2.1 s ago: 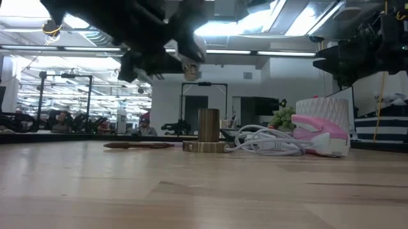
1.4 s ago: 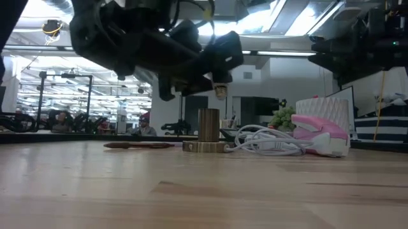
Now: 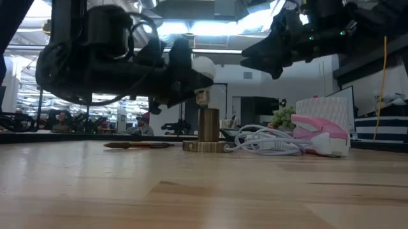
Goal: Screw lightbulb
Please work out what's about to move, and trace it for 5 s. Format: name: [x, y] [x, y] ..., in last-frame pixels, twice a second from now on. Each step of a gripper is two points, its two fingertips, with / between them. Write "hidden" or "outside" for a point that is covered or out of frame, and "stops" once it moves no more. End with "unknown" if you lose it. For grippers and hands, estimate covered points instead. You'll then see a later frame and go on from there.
white light bulb: [203, 80] [208, 85] [211, 88] [211, 88] [211, 88] [210, 88] [209, 88] stops
robot's left gripper: [205, 93]/[212, 85] [214, 96]/[218, 89] [214, 104]/[219, 100] [214, 106]/[219, 102] [214, 106]/[219, 102] [214, 106]/[219, 102] [214, 107]/[219, 102] [213, 109]/[220, 101] [213, 107]/[220, 101] [211, 107]/[219, 101] [192, 105]/[200, 98]
robot's right gripper: [242, 51]/[241, 59] [230, 51]/[229, 59] [212, 54]/[212, 62] [210, 59]/[210, 67] [215, 53]/[215, 61] [213, 65]/[213, 73] [211, 66]/[212, 72] [208, 69]/[208, 76] stops

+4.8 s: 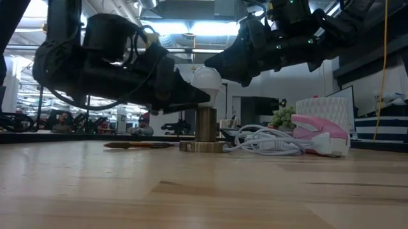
robot's left gripper: [201, 106]/[209, 100] [189, 105]/[195, 95] [192, 98]/[197, 82] [214, 61]/[217, 52] [210, 72]/[213, 69] [206, 77]/[206, 77] [194, 78]/[194, 78] [189, 80]/[190, 80] [188, 63]/[188, 63] [200, 76]/[201, 75] [197, 79]/[198, 79]

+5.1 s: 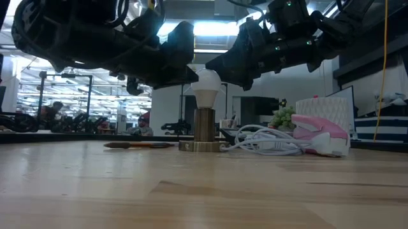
white light bulb: [206, 90] [203, 91] [192, 110] [191, 119] [191, 127] [191, 134] [191, 134] [191, 134] [196, 134] [203, 135] [193, 135]
brass lamp socket base: [204, 132] [201, 132] [147, 130] [147, 130] [146, 130] [146, 130] [146, 130] [146, 130] [157, 130] [194, 131] [194, 131]
coiled white power cord: [268, 141] [267, 141] [229, 140] [229, 140] [229, 140] [229, 140] [229, 140] [229, 140] [233, 141] [263, 141] [265, 141]
orange and black pen: [139, 146] [139, 146] [120, 144] stops
robot's left gripper: [197, 79]/[197, 79] [188, 80]/[188, 80] [185, 77]/[185, 77] [185, 77]/[185, 77] [182, 81]/[192, 82] [184, 53]/[191, 54] [174, 82]/[176, 83] [146, 112]/[146, 113] [150, 130]/[149, 130] [183, 128]/[181, 129] [181, 106]/[180, 111]
robot's right gripper: [209, 75]/[210, 82] [209, 75]/[210, 82] [210, 79]/[211, 85] [210, 80]/[211, 86] [210, 79]/[211, 86] [219, 94]/[218, 100] [218, 94]/[219, 103] [226, 111]/[228, 116] stops

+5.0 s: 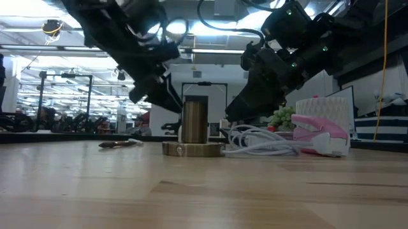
white light bulb: [193, 135] [204, 135] [215, 135] [215, 135] [219, 135] [223, 135] [227, 130] [224, 107] [221, 84] [213, 63] [206, 58]
robot's left gripper: [181, 106]/[180, 111] [179, 120]/[169, 129] [193, 127]/[183, 138] [205, 125]/[196, 135] [223, 135]/[213, 145] [227, 141]/[218, 151] [222, 134]/[218, 140] [214, 114]/[213, 118] [211, 90]/[215, 89] [205, 78]/[213, 74] [181, 37]/[193, 30]
robot's right gripper: [227, 111]/[228, 116] [227, 111]/[228, 116] [227, 111]/[228, 116] [226, 112]/[228, 116] [227, 113]/[229, 117] [228, 115]/[230, 119] [227, 103]/[229, 109] [239, 65]/[240, 71] [255, 54]/[256, 59] [259, 53]/[257, 55] [271, 17]/[269, 21]

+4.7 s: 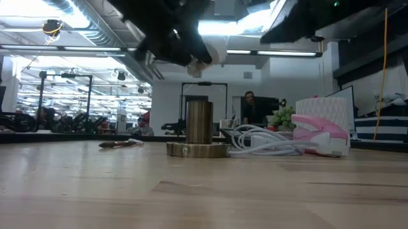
white light bulb: [208, 55] [204, 60] [201, 65] [211, 53] [240, 15] [214, 4] [195, 25] [207, 54] [207, 59] [210, 68] [214, 78]
robot's left gripper: [197, 64]/[208, 59] [183, 46]/[195, 39] [188, 62]/[202, 56] [192, 73]/[206, 67] [244, 13]/[256, 1] outside [198, 39]/[197, 27] [210, 77]/[210, 67] [209, 78]/[210, 69] [209, 84]/[210, 76] [215, 100]/[216, 93]
robot's right gripper: [264, 35]/[263, 37] [269, 26]/[264, 32] [237, 47]/[234, 55] [220, 55]/[219, 63] [221, 54]/[219, 62] [224, 53]/[221, 62] [223, 48]/[221, 57] [222, 39]/[220, 50] [224, 33]/[222, 43] [224, 34]/[222, 43] [225, 42]/[223, 50]

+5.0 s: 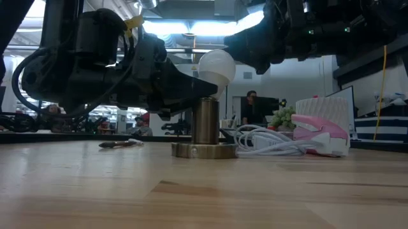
robot's right gripper: [225, 42]/[223, 50] [228, 51]/[226, 59] [220, 50]/[217, 59] [220, 50]/[217, 60] [219, 51]/[217, 60] [209, 52]/[207, 62] [216, 64]/[214, 72] [216, 65]/[214, 73] [222, 63]/[219, 71] stops

